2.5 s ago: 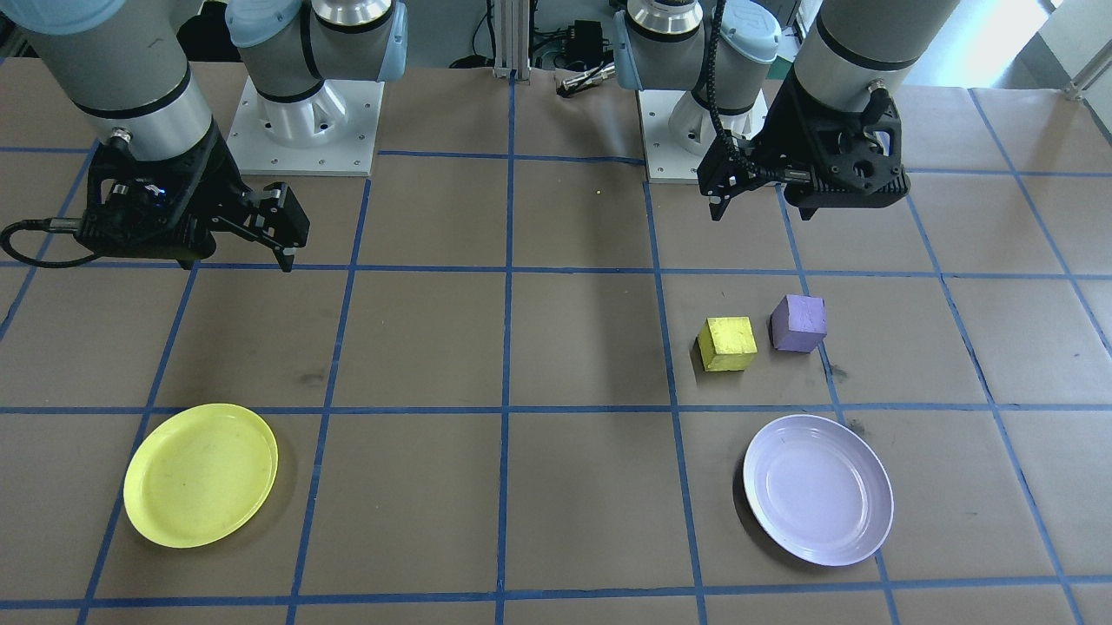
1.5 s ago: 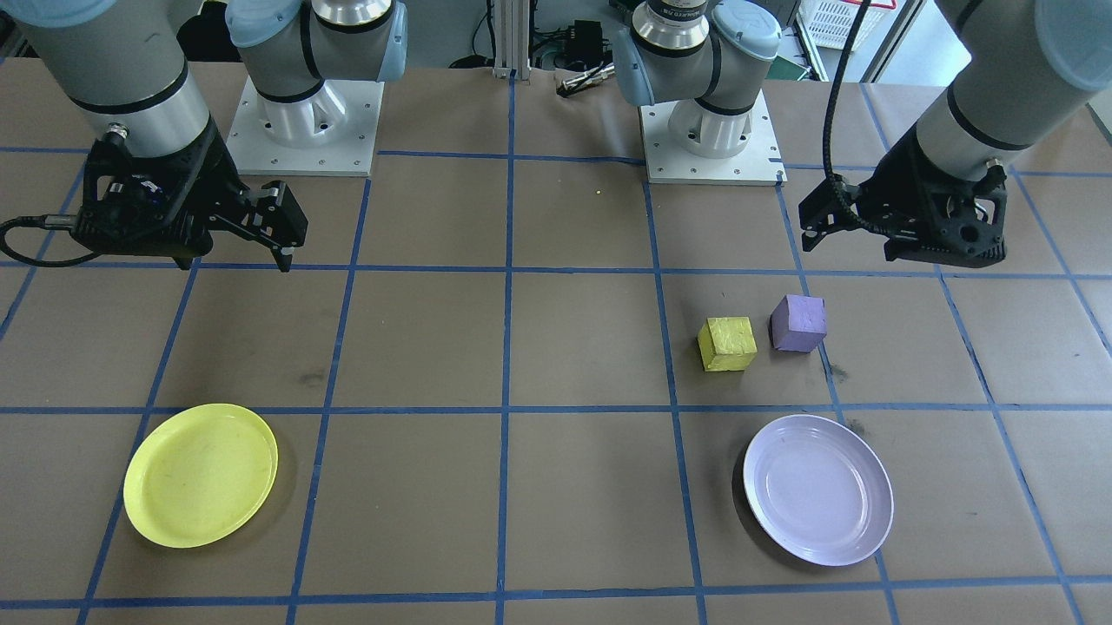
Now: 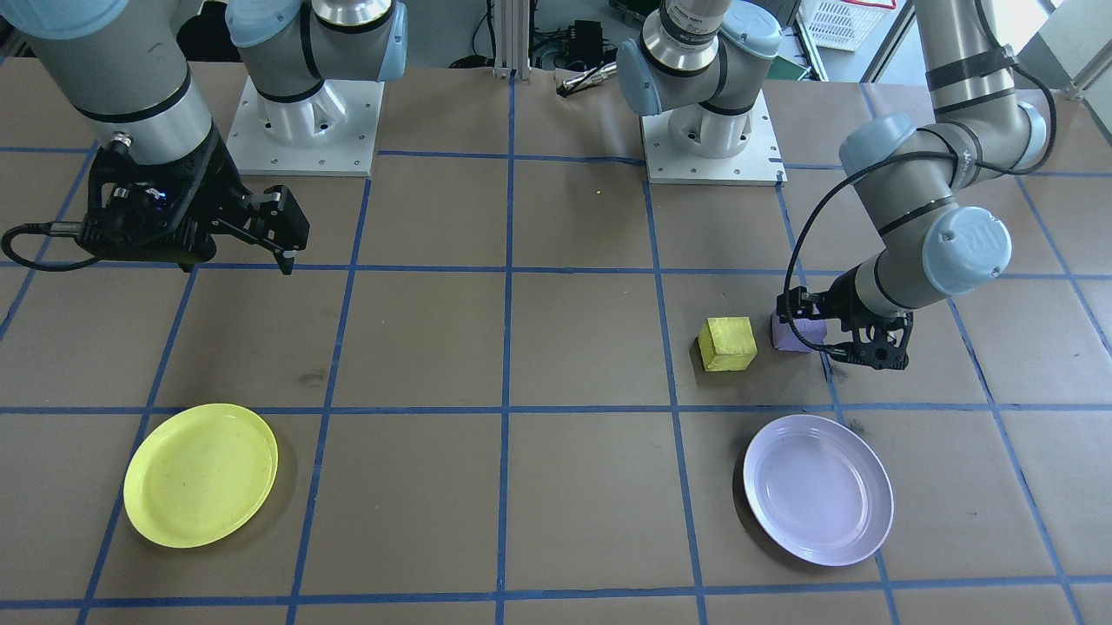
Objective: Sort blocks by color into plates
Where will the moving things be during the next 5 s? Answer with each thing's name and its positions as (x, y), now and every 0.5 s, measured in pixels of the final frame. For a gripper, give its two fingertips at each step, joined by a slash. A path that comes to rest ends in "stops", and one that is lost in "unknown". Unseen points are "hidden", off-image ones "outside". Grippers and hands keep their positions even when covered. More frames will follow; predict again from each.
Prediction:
purple block: (799, 323) (797, 322) (795, 322) (793, 321) (823, 315) (859, 361) (872, 398) (865, 427) (858, 455) (845, 466) (833, 477)
robot's left gripper: (843, 326)/(786, 319) (825, 323)/(778, 316) (803, 320)/(795, 319) (801, 314)/(793, 312) (834, 309)/(825, 307) (878, 353)/(868, 352) (899, 403)/(888, 401) (877, 436)/(866, 435) (888, 450)/(849, 446) (888, 450)/(837, 449) (896, 444)/(833, 443)

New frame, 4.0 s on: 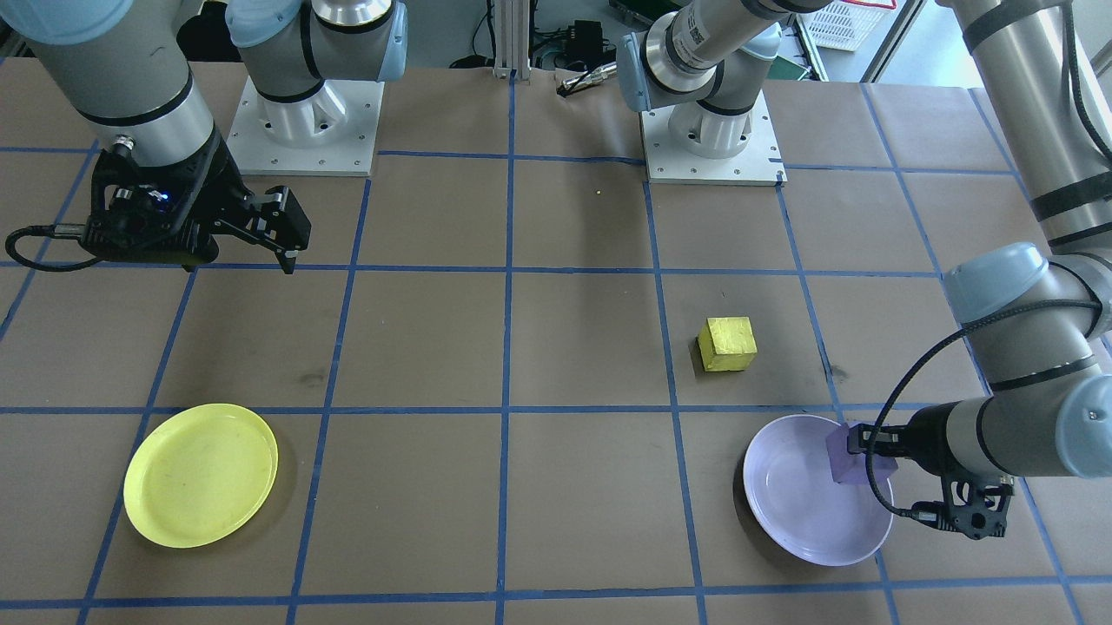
purple block: (858, 455) (846, 466) (834, 477) stops
yellow block: (726, 344) (726, 344) (726, 344) (726, 344) (726, 344) (726, 344) (726, 344) (726, 344) (712, 330) (676, 315) (592, 306)
robot's left gripper: (888, 450)/(850, 446) (889, 451)/(838, 449) (895, 445)/(833, 443) (870, 409)/(803, 412) (811, 368)/(747, 369) (783, 358)/(723, 358) (771, 355)/(714, 356) (748, 346)/(712, 346) (733, 340)/(721, 339) (688, 306)/(678, 304) (595, 298)/(584, 298)

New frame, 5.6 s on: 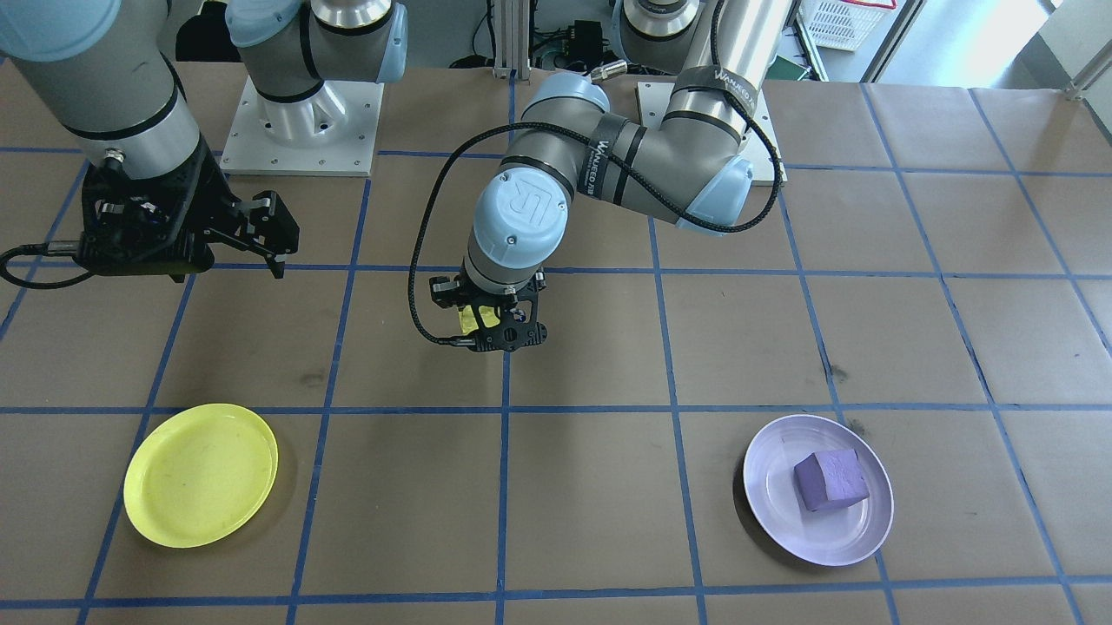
yellow block: (481, 316) (466, 319) (451, 321) (437, 324) (427, 326) stops
robot's left gripper: (485, 302)/(473, 304) (457, 299)/(446, 300) (458, 305)/(415, 311) (461, 308)/(407, 314) (473, 321)/(414, 321) (598, 335)/(530, 329) (760, 343)/(692, 337) (821, 267)/(740, 266) (801, 244)/(715, 243) (806, 244)/(719, 244) (820, 257)/(731, 257)
robot's right gripper: (277, 272)/(186, 275) (261, 275)/(170, 277) (261, 274)/(170, 276) (266, 273)/(177, 276) (264, 274)/(174, 275) (270, 269)/(179, 277) (358, 253)/(281, 283) (435, 267)/(374, 302) (448, 274)/(393, 309) (453, 298)/(400, 331) (453, 297)/(402, 330)

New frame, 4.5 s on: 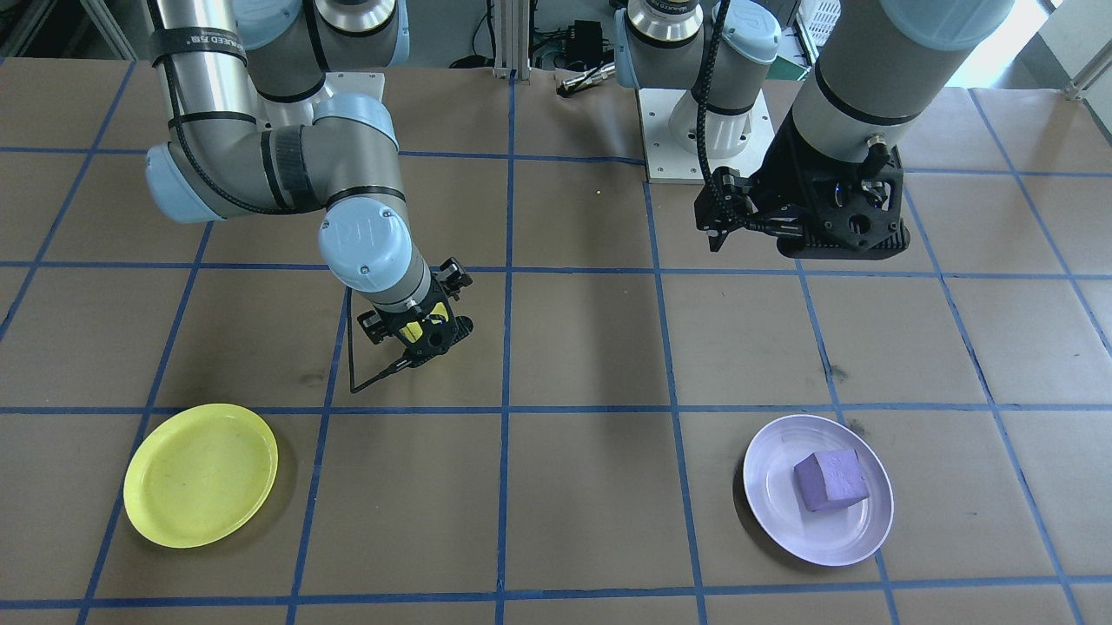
yellow block: (427, 326) (427, 326) (427, 326) (430, 329) (408, 345) (317, 388) (226, 432) (207, 455) (208, 472) (208, 484) (208, 484)
robot's left gripper: (805, 244)/(718, 243) (820, 257)/(730, 257) (824, 258)/(733, 255) (833, 252)/(742, 250) (844, 241)/(752, 240) (848, 227)/(755, 225) (850, 228)/(756, 226) (849, 229)/(755, 228) (850, 230)/(756, 229) (860, 225)/(765, 226) (860, 225)/(766, 225)
robot's right gripper: (453, 297)/(400, 331) (453, 297)/(402, 330) (449, 298)/(410, 323) (431, 319)/(431, 319) (416, 326)/(416, 326) (309, 360)/(309, 360) (219, 413)/(219, 413) (216, 444)/(184, 455) (234, 432)/(158, 460) (224, 416)/(143, 443) (202, 313)/(112, 317)

